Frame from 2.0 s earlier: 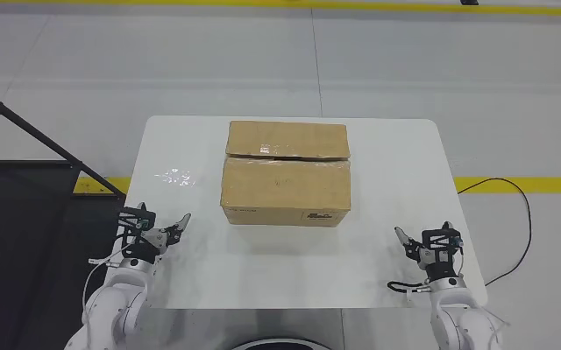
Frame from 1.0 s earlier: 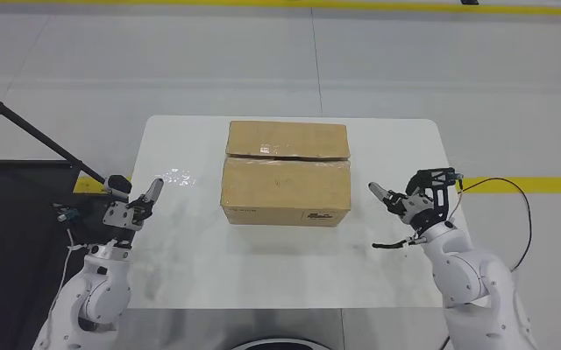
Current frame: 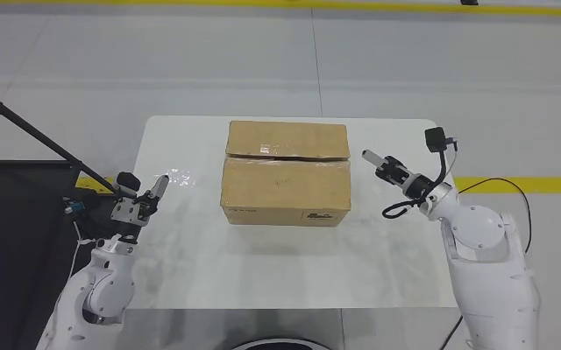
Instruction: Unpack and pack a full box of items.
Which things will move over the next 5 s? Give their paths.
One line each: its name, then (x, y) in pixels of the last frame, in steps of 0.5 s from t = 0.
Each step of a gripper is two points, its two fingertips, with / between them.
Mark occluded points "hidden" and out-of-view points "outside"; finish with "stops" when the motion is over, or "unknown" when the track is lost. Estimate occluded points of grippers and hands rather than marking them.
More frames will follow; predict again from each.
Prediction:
brown cardboard box: (286, 174) (286, 174) (286, 174) (284, 175) (283, 176) (283, 176) (283, 176) (283, 176) (287, 181) (285, 186) (280, 191)
robot's right gripper: (363, 151)/(381, 163) (373, 143)/(377, 156) (359, 148)/(354, 163) (357, 154)/(348, 166) (352, 160)/(346, 170) (354, 163)/(341, 171) (343, 171)/(336, 173) (336, 176)/(333, 176) (337, 185)/(336, 185) (334, 195)/(333, 195) (322, 203)/(321, 203)

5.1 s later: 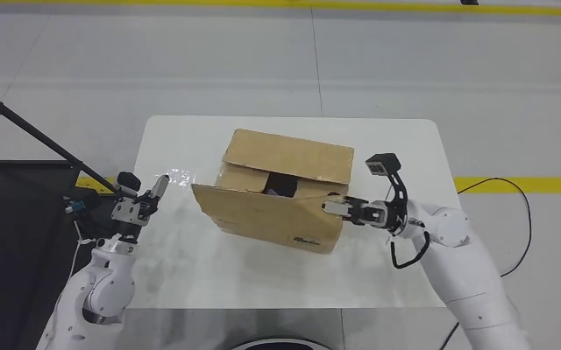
brown cardboard box: (280, 192) (280, 193) (280, 193) (280, 193) (278, 197) (274, 208) (278, 209) (282, 210) stops
robot's left gripper: (124, 174)/(168, 178) (138, 169)/(179, 175) (166, 159)/(201, 175) (166, 159)/(196, 187) (169, 173)/(195, 211) (174, 192)/(201, 234) (179, 197)/(207, 230) (197, 200)/(214, 230) (208, 209)/(222, 244) (204, 207)/(221, 241) (203, 207)/(220, 241)
robot's right gripper: (320, 205)/(320, 205) (342, 218)/(325, 207) (369, 230)/(332, 210) (363, 253)/(328, 226) (351, 275)/(323, 241) (380, 202)/(345, 206) (376, 197)/(343, 203) (381, 196)/(347, 203) (378, 183)/(347, 197) (380, 166)/(346, 196) (370, 165)/(343, 199)

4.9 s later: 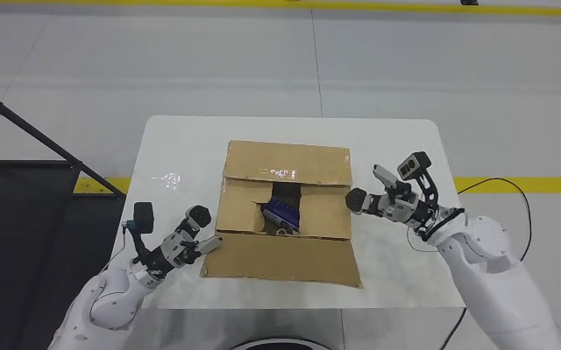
brown cardboard box: (285, 211) (285, 211) (285, 211) (285, 211) (286, 200) (286, 199) (286, 199) (286, 193) stops
robot's left gripper: (203, 207)/(220, 241) (203, 207)/(220, 241) (203, 207)/(220, 241) (202, 210)/(220, 244) (200, 213)/(219, 248) (203, 217)/(222, 253) (196, 214)/(216, 251) (150, 175)/(176, 201) (107, 163)/(134, 175) (111, 164)/(133, 176) (129, 170)/(150, 190)
robot's right gripper: (376, 165)/(346, 197) (360, 162)/(340, 199) (363, 145)/(341, 182) (355, 122)/(339, 158) (350, 105)/(339, 140) (338, 93)/(338, 125) (336, 88)/(334, 122) (316, 118)/(298, 154) (302, 133)/(291, 167) (274, 159)/(277, 190) (264, 150)/(266, 182)

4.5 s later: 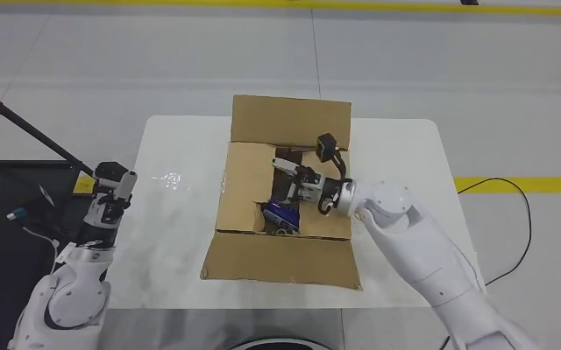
robot's left gripper: (111, 164)/(133, 176) (129, 170)/(150, 190) (141, 174)/(162, 203) (75, 167)/(97, 177) (58, 168)/(80, 174) (51, 168)/(71, 169) (54, 168)/(72, 169) (60, 156)/(75, 160) (113, 123)/(115, 135) (230, 152)/(238, 181) (253, 169)/(268, 193)
robot's right gripper: (274, 159)/(277, 190) (264, 150)/(266, 182) (247, 130)/(252, 160) (207, 127)/(225, 150) (184, 134)/(208, 154) (181, 138)/(206, 158) (182, 136)/(206, 158) (198, 121)/(215, 144) (262, 126)/(258, 138) (344, 165)/(323, 163) (356, 167)/(332, 166)

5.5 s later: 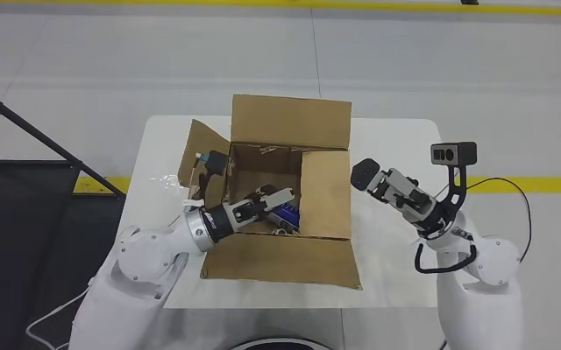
robot's left gripper: (276, 194)/(291, 193) (270, 205)/(291, 195) (261, 204)/(281, 190) (265, 205)/(285, 190) (266, 203)/(287, 186) (276, 203)/(301, 189) (277, 198)/(302, 183) (274, 168)/(292, 154) (296, 185)/(325, 170) (299, 205)/(330, 192) (304, 204)/(332, 189)
robot's right gripper: (390, 174)/(353, 167) (387, 172)/(350, 166) (380, 169)/(344, 165) (379, 167)/(343, 164) (376, 164)/(340, 162) (381, 166)/(344, 164) (384, 168)/(347, 166) (382, 167)/(346, 167) (428, 172)/(382, 167) (440, 169)/(392, 166) (441, 170)/(394, 169)

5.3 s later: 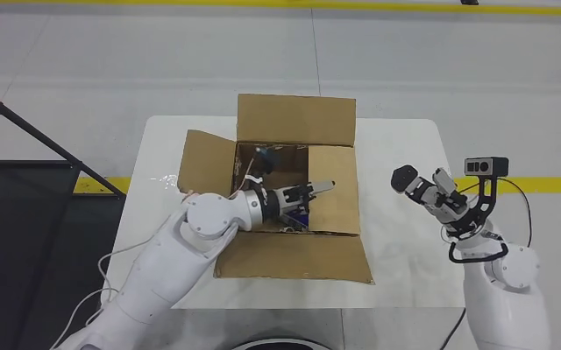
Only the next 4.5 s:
robot's left gripper: (310, 200)/(333, 182) (317, 187)/(337, 169) (336, 181)/(361, 165) (355, 183)/(392, 174) (374, 190)/(416, 184) (376, 203)/(424, 204) (377, 207)/(426, 208) (381, 158)/(437, 157) (288, 99)/(325, 84) (164, 112)/(159, 93)
robot's right gripper: (439, 171)/(393, 171) (397, 193)/(369, 203) (384, 211)/(355, 220) (424, 202)/(387, 203) (489, 211)/(439, 197) (507, 213)/(456, 197) (509, 213)/(457, 197) (501, 203)/(457, 183) (388, 186)/(391, 152) (318, 186)/(336, 152)

